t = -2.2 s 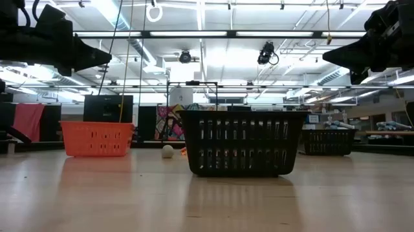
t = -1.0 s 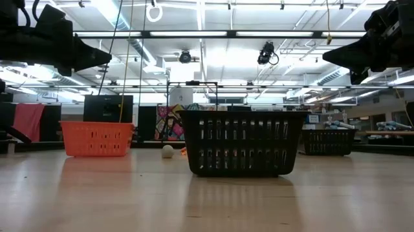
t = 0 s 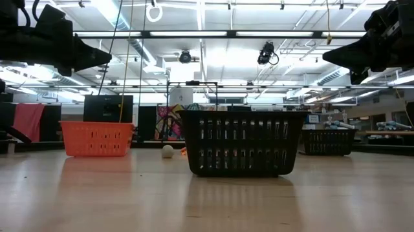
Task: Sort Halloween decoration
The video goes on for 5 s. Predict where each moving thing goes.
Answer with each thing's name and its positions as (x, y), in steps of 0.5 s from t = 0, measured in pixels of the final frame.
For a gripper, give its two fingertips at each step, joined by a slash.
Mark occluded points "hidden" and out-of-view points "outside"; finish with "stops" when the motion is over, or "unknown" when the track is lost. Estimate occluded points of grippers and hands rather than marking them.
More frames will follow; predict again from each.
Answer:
robot's left gripper: (109, 60)/(111, 58) (108, 52)/(109, 44) (108, 52)/(109, 45) (108, 52)/(109, 44) (116, 50)/(116, 43) (130, 57)/(130, 48) (139, 61)/(142, 53) stops
robot's right gripper: (323, 58)/(323, 58) (321, 56)/(321, 56) (321, 41)/(321, 41) (319, 44)/(319, 44) (299, 63)/(299, 63) (276, 87)/(276, 88) (248, 115)/(253, 115) (241, 141)/(245, 139) (242, 154)/(245, 151) (242, 154)/(243, 153) (243, 144)/(244, 142)

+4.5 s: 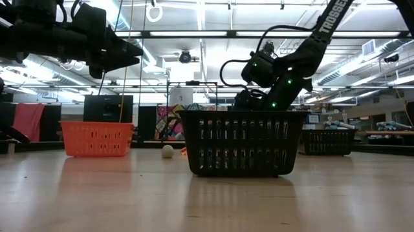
robot's left gripper: (139, 60)/(143, 52) (139, 60)/(143, 52) (140, 59)/(143, 51) (140, 58)/(143, 49) (140, 59)/(143, 51) (139, 68)/(142, 63) (139, 56)/(144, 54) (139, 62)/(144, 60) (139, 63)/(144, 61) (139, 63)/(144, 61) (138, 54)/(144, 53)
robot's right gripper: (242, 154)/(243, 153) (243, 144)/(244, 142) (234, 138)/(237, 135) (227, 143)/(230, 141) (228, 151)/(231, 149) (226, 152)/(227, 151) (219, 133)/(222, 132) (223, 143)/(227, 142) (225, 152)/(228, 151) (230, 142)/(231, 142) (260, 113)/(261, 113)

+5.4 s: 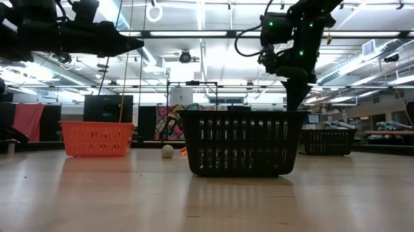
robot's left gripper: (139, 43)/(144, 43) (140, 47)/(145, 45) (141, 55)/(146, 52) (142, 57)/(146, 53) (144, 56)/(147, 52) (144, 49)/(147, 48) stops
robot's right gripper: (291, 112)/(293, 112) (308, 136)/(311, 135) (316, 149)/(319, 148) (314, 141)/(318, 141) (271, 107)/(275, 108) (234, 130)/(238, 129) (247, 144)/(252, 143) (247, 153)/(252, 152) (249, 154)/(252, 153) (245, 138)/(247, 139) (233, 103)/(233, 106)

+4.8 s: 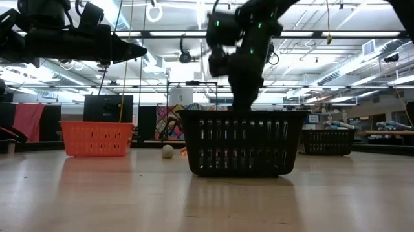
white eyeball ball: hidden (230, 103) (227, 122) (231, 151) (234, 157) stops
robot's right gripper: (236, 116)/(236, 118) (231, 97)/(229, 102) (230, 114)/(227, 119) (237, 151)/(231, 152) (239, 147)/(229, 149) (243, 126)/(234, 129) (243, 86)/(237, 91) (267, 121)/(262, 121) (270, 144)/(269, 142) (270, 157)/(270, 155) (267, 154)/(267, 153)

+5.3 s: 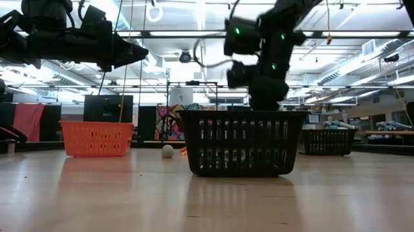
white eyeball ball: (168, 151) (168, 151) (168, 151) (168, 151) (168, 151) (168, 151) (168, 151) (168, 151) (168, 148) (171, 145) (174, 141)
white eyeball ball: hidden (232, 96) (232, 128) hidden (252, 159) stops
robot's left gripper: (145, 56)/(148, 52) (145, 56)/(148, 52) (145, 56)/(148, 52) (145, 57)/(148, 52) (146, 60)/(148, 54) (150, 56)/(148, 46) (173, 95)/(173, 88) (178, 131)/(174, 129) (172, 153)/(164, 157) (171, 158)/(164, 162) (170, 152)/(166, 154)
robot's right gripper: (254, 135)/(254, 135) (234, 98)/(232, 103) (236, 129)/(232, 134) (238, 125)/(232, 132) (231, 84)/(227, 88) (237, 91)/(236, 94) (244, 107)/(245, 109) (240, 104)/(241, 104) (239, 102)/(240, 102) (242, 106)/(243, 106) (243, 106)/(243, 106)

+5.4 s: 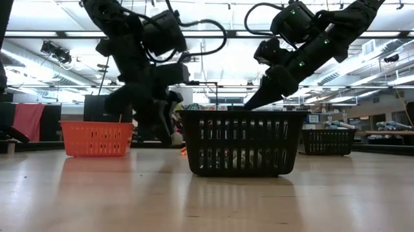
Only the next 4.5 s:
white eyeball ball: (176, 139) (214, 86) (247, 101) (240, 132) (226, 159) stops
robot's left gripper: (175, 143)/(171, 144) (211, 92)/(208, 91) (237, 108)/(236, 106) (249, 138)/(248, 137) (236, 89)/(235, 88) (235, 89)/(235, 90) (208, 120)/(209, 120) (211, 136)/(213, 137) (214, 152)/(217, 154) (212, 154)/(213, 155)
robot's right gripper: (245, 109)/(245, 108) (247, 111)/(248, 110) (245, 109)/(246, 108) (244, 108)/(245, 107) (251, 114)/(251, 112) (259, 142)/(260, 141) (249, 134)/(251, 133) (248, 132)/(250, 132) stops

